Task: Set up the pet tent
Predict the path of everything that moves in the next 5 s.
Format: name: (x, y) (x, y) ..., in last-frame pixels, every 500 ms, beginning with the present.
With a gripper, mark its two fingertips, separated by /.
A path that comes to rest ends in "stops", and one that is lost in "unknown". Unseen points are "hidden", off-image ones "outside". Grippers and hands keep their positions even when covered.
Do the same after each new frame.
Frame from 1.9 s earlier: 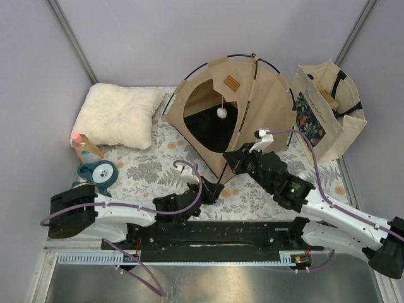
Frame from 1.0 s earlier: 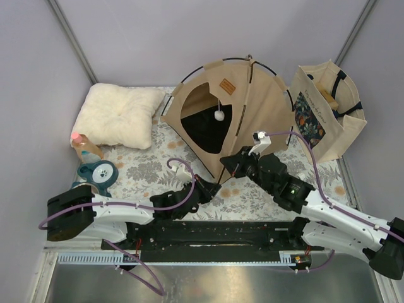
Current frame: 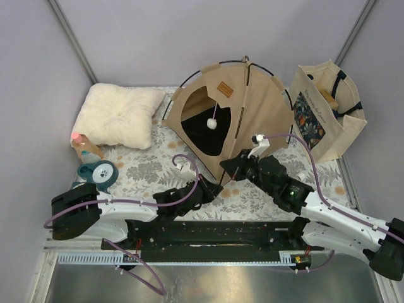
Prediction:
robot's left gripper: (222, 187)/(222, 187) (221, 188)/(221, 188) (221, 189)/(221, 189) (221, 189)/(221, 189) (225, 189)/(225, 189) (228, 190)/(228, 190) (229, 188)/(229, 188) stops
robot's right gripper: (222, 162)/(222, 162) (216, 165)/(224, 164) (215, 181)/(220, 179) (216, 186)/(216, 186) (226, 176)/(226, 176) (229, 172)/(229, 172) (229, 168)/(229, 168) (230, 167)/(230, 167) (231, 168)/(231, 168) (230, 166)/(230, 166) (234, 168)/(234, 168)

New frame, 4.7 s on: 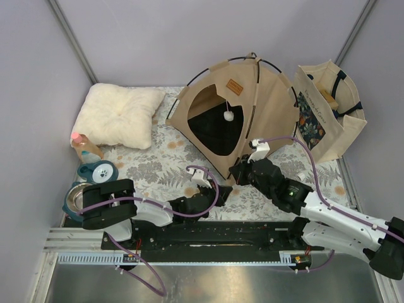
robot's right gripper: (232, 167)/(232, 167) (234, 169)/(234, 169) (231, 174)/(231, 174) (229, 174)/(229, 174) (230, 173)/(230, 173) (234, 176)/(234, 176) (234, 175)/(234, 175) (233, 175)/(233, 175) (232, 173)/(232, 173) stops

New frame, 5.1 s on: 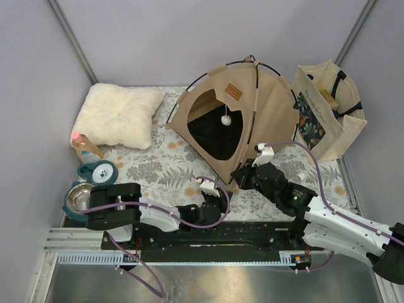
beige pet tent: (234, 119) (234, 119) (234, 119) (234, 119) (234, 119) (232, 119) (232, 120) (233, 123) (235, 126) (236, 128) (227, 126)
robot's left gripper: (231, 194)/(231, 194) (232, 194)/(232, 194) (230, 194)/(230, 194) (229, 194)/(229, 194) (228, 194)/(228, 194) (226, 194)/(226, 194) (226, 194)/(226, 194) (222, 190)/(230, 194) (195, 174)/(212, 177) (166, 169)/(188, 169) (160, 174)/(180, 174)
robot's right gripper: (233, 172)/(233, 172) (235, 173)/(235, 173) (234, 173)/(234, 173) (232, 174)/(232, 174) (234, 174)/(234, 174) (231, 175)/(231, 175) (230, 177)/(230, 177) (233, 179)/(233, 179) (227, 185)/(236, 182) (233, 151)/(251, 149) (229, 139)/(229, 139)

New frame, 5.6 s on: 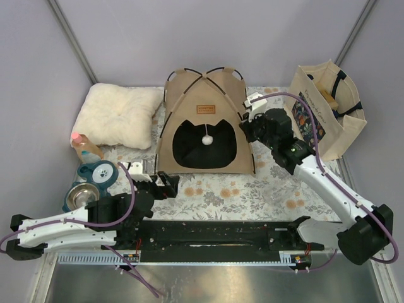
beige pet tent: (206, 122) (211, 120) (211, 120) (211, 120) (211, 120) (211, 120) (211, 120) (211, 120) (212, 119) (216, 115) (215, 112)
fluffy white cushion: (117, 116) (117, 116) (117, 116) (117, 116) (122, 112) (131, 104) (139, 83) (140, 115) (166, 145) (199, 164) (207, 177)
robot's left gripper: (157, 176)/(178, 176) (155, 170)/(178, 170) (133, 110)/(157, 102) (124, 101)/(144, 94) (136, 118)/(147, 114) (138, 95)/(138, 95) (136, 71)/(136, 71) (128, 105)/(128, 105) (172, 138)/(172, 138) (205, 161)/(219, 160) (178, 162)/(195, 163)
robot's right gripper: (241, 125)/(241, 125) (238, 126)/(259, 117) (249, 113)/(272, 111) (250, 121)/(272, 122) (250, 123)/(272, 124) (250, 126)/(271, 127) (249, 130)/(269, 131) (250, 137)/(269, 137) (246, 142)/(264, 142) (243, 155)/(260, 154) (235, 164)/(251, 163)

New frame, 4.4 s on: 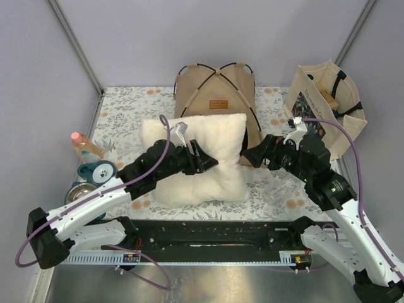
beige pet tent: (217, 116) (215, 112) (215, 112) (215, 112) (215, 112) (216, 112) (222, 113) (226, 113) (227, 112) (225, 111) (223, 111)
fluffy white cushion: (196, 160) (207, 177) (206, 178) (205, 179) (205, 180) (207, 177) (217, 169) (221, 163) (219, 158) (221, 155) (226, 155)
robot's left gripper: (207, 162)/(217, 161) (185, 159)/(202, 161) (161, 183)/(180, 177) (162, 188)/(180, 181) (159, 191)/(177, 183) (182, 182)/(182, 182) (208, 160)/(208, 160) (220, 151)/(220, 151) (213, 145)/(215, 145) (208, 144)/(221, 144) (202, 143)/(223, 142)
robot's right gripper: (244, 152)/(261, 152) (237, 164)/(254, 164) (230, 161)/(247, 160) (225, 170)/(241, 167) (223, 170)/(241, 167) (228, 172)/(228, 172) (229, 166)/(229, 166) (232, 165)/(232, 165) (231, 155)/(231, 155) (228, 142)/(229, 142) (228, 140)/(250, 139)

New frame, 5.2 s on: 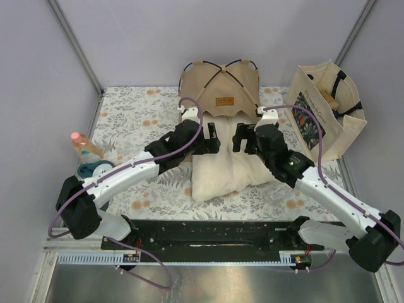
beige pet tent: (223, 111) (223, 111) (223, 109) (224, 107) (224, 109) (220, 119) (216, 127) stops
fluffy white cushion: (228, 155) (227, 155) (226, 150) (228, 140) (231, 139) (229, 145) (226, 151) (227, 151) (223, 149) (219, 148) (218, 148)
robot's left gripper: (198, 143)/(219, 143) (174, 139)/(196, 139) (175, 138)/(186, 138) (177, 128)/(188, 129) (189, 125)/(189, 126) (194, 150)/(194, 150) (189, 160)/(189, 160) stops
robot's right gripper: (234, 138)/(256, 137) (215, 170)/(233, 162) (219, 163)/(219, 163) (221, 144)/(221, 144) (227, 142)/(227, 142) (228, 140)/(228, 140) (211, 151)/(218, 148) (239, 144)/(260, 145) (242, 156)/(242, 156) (223, 132)/(224, 132) (229, 132)/(247, 133)

